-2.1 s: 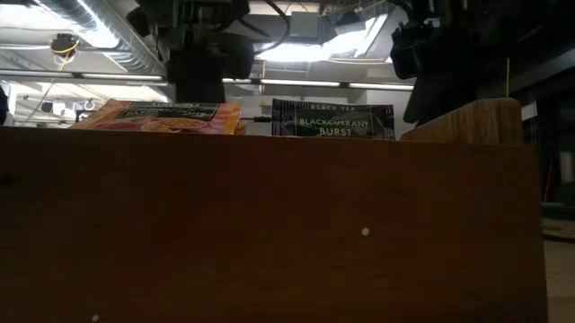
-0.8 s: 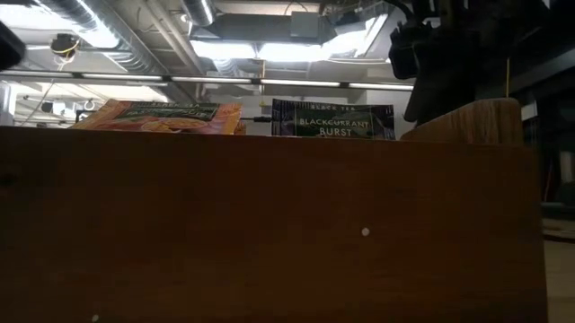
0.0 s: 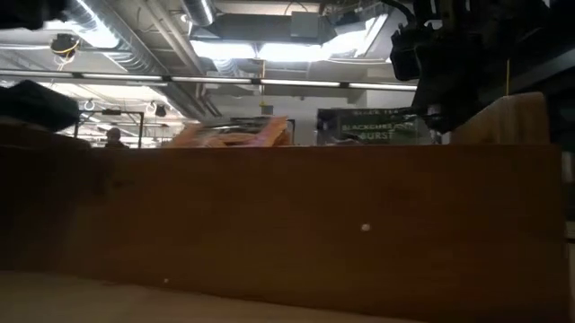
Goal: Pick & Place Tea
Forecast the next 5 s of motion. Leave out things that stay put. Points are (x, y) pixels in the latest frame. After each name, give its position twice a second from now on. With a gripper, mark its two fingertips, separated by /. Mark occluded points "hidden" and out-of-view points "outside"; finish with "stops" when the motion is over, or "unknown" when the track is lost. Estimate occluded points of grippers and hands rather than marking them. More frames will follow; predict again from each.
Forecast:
wooden tea box: (292, 217) (346, 217) stops
robot's left gripper: outside (108, 225)/(107, 225) (131, 82)/(131, 82) (243, 81)/(243, 81) (271, 101)/(271, 101) (302, 118)/(302, 118) (320, 156)/(321, 153) (303, 188)/(311, 176) (298, 198)/(306, 185) (295, 201)/(303, 189) (295, 201)/(303, 189)
robot's right gripper: (410, 122)/(416, 140) (411, 122)/(417, 140) (409, 122)/(415, 140) (408, 141)/(417, 156) (389, 188)/(393, 191) (392, 185)/(395, 188) (396, 223)/(399, 226) (351, 225)/(354, 228) (339, 218)/(341, 221) (335, 174)/(336, 175) (351, 190)/(351, 191)

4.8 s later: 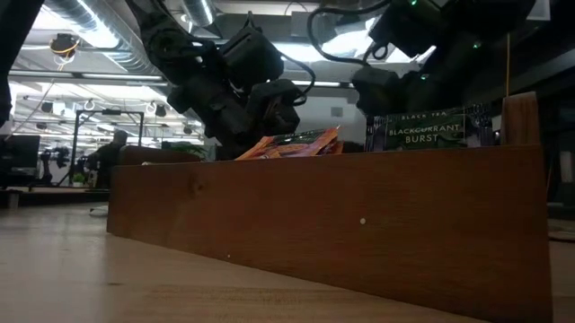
cream tea packet: hidden hidden hidden hidden hidden hidden hidden hidden (289, 124) (246, 63) (243, 52)
robot's left gripper: (295, 201)/(303, 189) (295, 202)/(303, 189) (293, 203)/(302, 190) (268, 205)/(275, 194) (261, 211)/(269, 201) (266, 207)/(275, 196) (270, 202)/(270, 202) (269, 200)/(269, 200) (267, 121)/(267, 121) (223, 66)/(223, 66) (220, 59)/(220, 59)
robot's right gripper: (360, 183)/(362, 184) (344, 232)/(345, 233) (338, 239)/(339, 240) (336, 239)/(337, 239) (336, 238)/(336, 239) (319, 225)/(320, 226) (313, 219)/(314, 220) (303, 167)/(309, 178) (312, 85)/(316, 99) (274, 22)/(278, 36) (260, 13)/(265, 28)

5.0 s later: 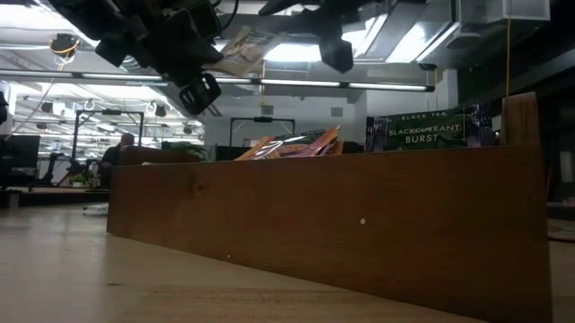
wooden tea box: (341, 217) (341, 217) (341, 217) (341, 217) (341, 217) (330, 217) (325, 217) (330, 217) stops
cream tea packet: (243, 52) (243, 43) (244, 35) (237, 54) (219, 116) (220, 149) (224, 160) (222, 170) (221, 179) stops
robot's left gripper: (220, 59)/(220, 59) (226, 48)/(226, 48) (219, 43)/(219, 42) (171, 55)/(170, 53) (171, 54)/(171, 53) (172, 54)/(172, 53) (173, 55)/(173, 54) (174, 54)/(173, 53) (205, 73)/(205, 73) (225, 128)/(225, 128) (259, 163)/(259, 162)
robot's right gripper: (260, 13)/(265, 28) (260, 11)/(265, 26) (263, 16)/(263, 17) (262, 32)/(262, 33) (234, 89)/(234, 89) (241, 124)/(242, 124) (239, 119)/(240, 120) (234, 113)/(245, 125) (261, 134)/(272, 145) (298, 118)/(307, 128) (300, 175)/(310, 184)

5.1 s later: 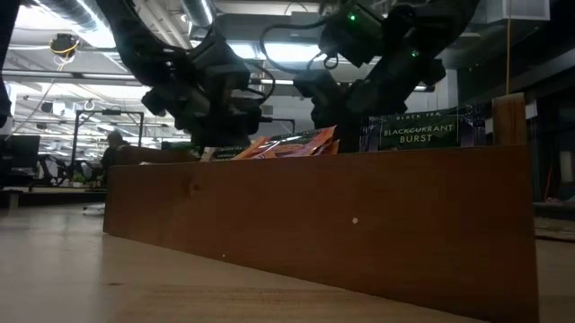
robot's left gripper: (258, 169)/(258, 167) (246, 181)/(247, 180) (244, 186)/(245, 185) (229, 192)/(229, 190) (228, 197)/(233, 186) (223, 220)/(231, 206) (229, 215)/(231, 211) (228, 210)/(228, 210) (241, 169)/(241, 169) (203, 137)/(203, 137) (157, 99)/(156, 99)
robot's right gripper: (304, 180)/(313, 189) (296, 200)/(298, 202) (303, 212)/(304, 213) (306, 235)/(306, 236) (300, 233)/(301, 233) (292, 227)/(292, 227) (290, 226)/(292, 227) (287, 219)/(289, 221) (267, 189)/(271, 194) (248, 101)/(256, 119) (234, 66)/(240, 88)

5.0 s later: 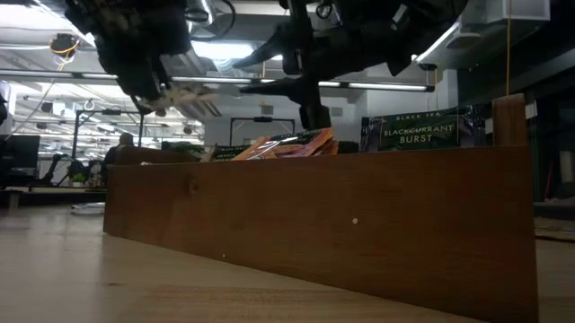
cream tea packet: (178, 98) (188, 87) (199, 76) (205, 84) (219, 102) (222, 133) (223, 157) (217, 183) stops
robot's left gripper: (157, 99)/(156, 99) (184, 74)/(184, 74) (188, 81)/(188, 81) (165, 94)/(161, 82) (158, 101)/(154, 89) (159, 102)/(154, 89) (162, 105)/(158, 93) (164, 107)/(160, 95) (194, 78)/(190, 65) (254, 97)/(254, 84) (310, 98)/(314, 87)
robot's right gripper: (234, 66)/(240, 88) (231, 57)/(236, 79) (229, 54)/(230, 56) (229, 48)/(229, 49) (249, 67)/(250, 68) (251, 106)/(251, 106) (250, 123)/(251, 125) (244, 116)/(253, 128) (322, 73)/(327, 86) (404, 129)/(408, 137) (440, 188)/(441, 188)

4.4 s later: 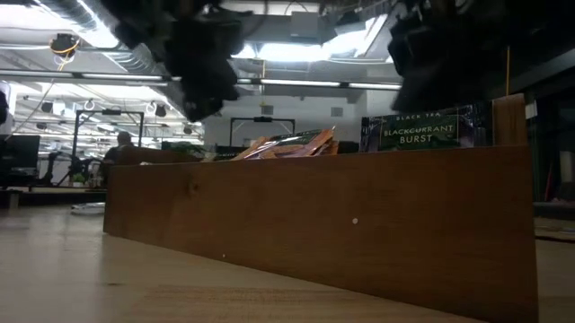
robot's left gripper: (237, 95)/(236, 82) (303, 95)/(306, 84) (318, 128)/(323, 118) (320, 129)/(324, 118) (331, 127)/(335, 118) (329, 142)/(335, 130) (328, 191)/(337, 179) (324, 208)/(332, 197) (322, 214)/(330, 203) (313, 205)/(319, 196) (318, 206)/(324, 197)
robot's right gripper: (393, 109)/(397, 119) (431, 182)/(432, 182) (458, 197)/(459, 197) (479, 226)/(479, 226) (455, 235)/(456, 236) (414, 221)/(415, 221) (395, 220)/(396, 221) (377, 222)/(377, 222) (376, 222)/(376, 223) (375, 222)/(376, 223) (369, 218)/(370, 219)

